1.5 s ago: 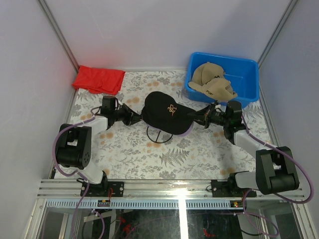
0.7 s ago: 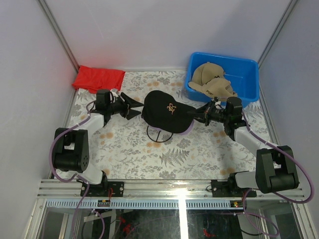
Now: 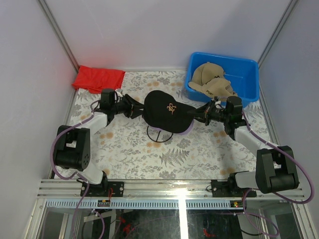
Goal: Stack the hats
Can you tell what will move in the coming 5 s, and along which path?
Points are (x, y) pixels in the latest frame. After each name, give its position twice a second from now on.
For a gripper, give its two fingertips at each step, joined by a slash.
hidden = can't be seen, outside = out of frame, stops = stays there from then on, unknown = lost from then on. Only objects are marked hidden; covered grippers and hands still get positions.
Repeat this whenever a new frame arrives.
tan cap with black logo: (215, 89) (215, 89) (215, 89) (215, 89) (215, 89) (215, 89) (215, 89) (215, 89) (215, 89) (217, 90) (229, 86)
robot's left gripper: (146, 111)/(147, 107) (150, 110)/(150, 109) (143, 115)/(143, 115) (144, 115)/(144, 115) (144, 115)/(144, 115) (144, 116)/(144, 115) (143, 117)/(143, 117) (140, 116)/(142, 110) (139, 113)/(142, 106) (135, 105)/(138, 96) (129, 89)/(132, 81)
robot's right gripper: (187, 113)/(187, 113) (187, 113)/(187, 113) (187, 114)/(187, 114) (187, 116)/(187, 116) (190, 116)/(190, 116) (191, 118)/(193, 121) (200, 121)/(205, 125) (209, 96)/(220, 101) (218, 84)/(232, 89) (220, 87)/(224, 88) (231, 76)/(231, 76)

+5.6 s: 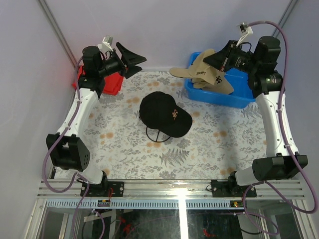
tan cap with black logo: (200, 69) (188, 73) (176, 79) (172, 82) (181, 90) (187, 92) (168, 77) (165, 75) (167, 72) stops
robot's left gripper: (141, 67)/(144, 58) (147, 49)/(146, 40) (173, 54)/(167, 44) (172, 61)/(160, 55) (183, 74)/(174, 69) (184, 74)/(184, 74) (163, 68)/(163, 68) (160, 68)/(160, 68) (161, 63)/(161, 63) (163, 66)/(163, 65) (161, 67)/(161, 62)
robot's right gripper: (204, 59)/(204, 59) (192, 57)/(192, 57) (183, 64)/(183, 64) (178, 64)/(178, 64) (177, 65)/(177, 65) (176, 67)/(176, 67) (186, 55)/(188, 58) (183, 76)/(190, 75) (177, 84)/(185, 82) (171, 87)/(178, 85) (178, 83)/(178, 83)

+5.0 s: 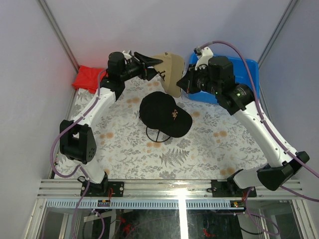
tan cap with black logo: (168, 73) (142, 63) (135, 52) (146, 57) (150, 60) (151, 65) (151, 69) (152, 76) (153, 95) (159, 101) (163, 106)
robot's left gripper: (160, 68)/(160, 61) (127, 71)/(128, 60) (119, 109)/(121, 97) (131, 110)/(135, 101) (139, 114)/(143, 106) (139, 112)/(142, 105) (140, 114)/(143, 108) (147, 114)/(148, 112) (147, 116)/(147, 116) stops
robot's right gripper: (178, 83)/(178, 83) (165, 67)/(165, 67) (161, 61)/(161, 61) (175, 69)/(175, 69) (177, 68)/(177, 68) (177, 73)/(177, 73) (177, 75)/(177, 75) (176, 81)/(176, 81) (176, 99)/(176, 99) (184, 107)/(184, 107) (187, 114)/(187, 114)

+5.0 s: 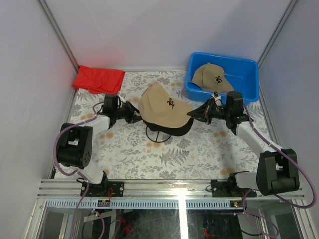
tan cap with black logo: (163, 107) (163, 112) (161, 113) stops
robot's left gripper: (147, 116)/(147, 116) (147, 117)/(147, 116) (137, 117)/(138, 116) (133, 115)/(134, 110) (135, 116)/(137, 107) (141, 115)/(143, 111) (142, 116)/(143, 115) (143, 116)/(143, 115) (142, 118)/(144, 113) (140, 115)/(143, 106) (138, 112)/(141, 102)
robot's right gripper: (187, 115)/(187, 115) (188, 123)/(188, 123) (187, 119)/(187, 119) (187, 119)/(187, 119) (187, 119)/(187, 119) (187, 119)/(187, 119) (187, 121)/(187, 121) (189, 119)/(191, 122) (196, 99)/(201, 102) (202, 79)/(216, 86) (210, 71)/(223, 77)

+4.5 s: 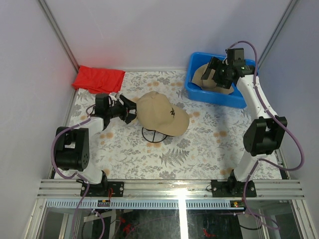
tan cap with black logo: (211, 79) (211, 79) (211, 78) (210, 77) (211, 74) (207, 65) (191, 64) (184, 77) (181, 86) (180, 83) (178, 83)
robot's left gripper: (140, 115)/(142, 106) (138, 112)/(140, 102) (135, 113)/(137, 102) (132, 112)/(134, 101) (123, 106)/(125, 95) (120, 85)/(121, 73) (138, 68)/(135, 53) (151, 57)/(148, 41) (157, 68)/(161, 56) (168, 78)/(176, 70) (174, 78)/(174, 78)
robot's right gripper: (203, 78)/(217, 85) (210, 71)/(224, 77) (208, 72)/(219, 79) (213, 73)/(215, 75) (216, 77)/(216, 77) (222, 57)/(222, 57) (202, 64)/(202, 64) (196, 75)/(196, 75) (193, 81)/(193, 81) (192, 77)/(192, 77) (188, 81)/(190, 82)

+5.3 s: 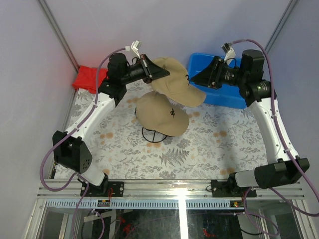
tan cap with black logo: (176, 82) (171, 69) (171, 70) (171, 70) (167, 67) (161, 65) (157, 68) (152, 77) (151, 90) (156, 103) (162, 112)
robot's left gripper: (168, 72)/(168, 71) (161, 57)/(161, 57) (161, 60)/(162, 59) (161, 60)/(161, 60) (113, 82)/(118, 73) (121, 110)/(126, 102) (131, 119)/(138, 110) (135, 117)/(142, 109) (142, 114)/(143, 112) stops
robot's right gripper: (191, 79)/(195, 82) (197, 81)/(197, 90) (198, 78)/(197, 82) (196, 79)/(196, 79) (193, 72)/(193, 72) (190, 68)/(190, 68) (184, 71)/(184, 71) (183, 73)/(183, 73) (176, 90)/(176, 90) (178, 106)/(178, 106) (189, 119)/(189, 119)

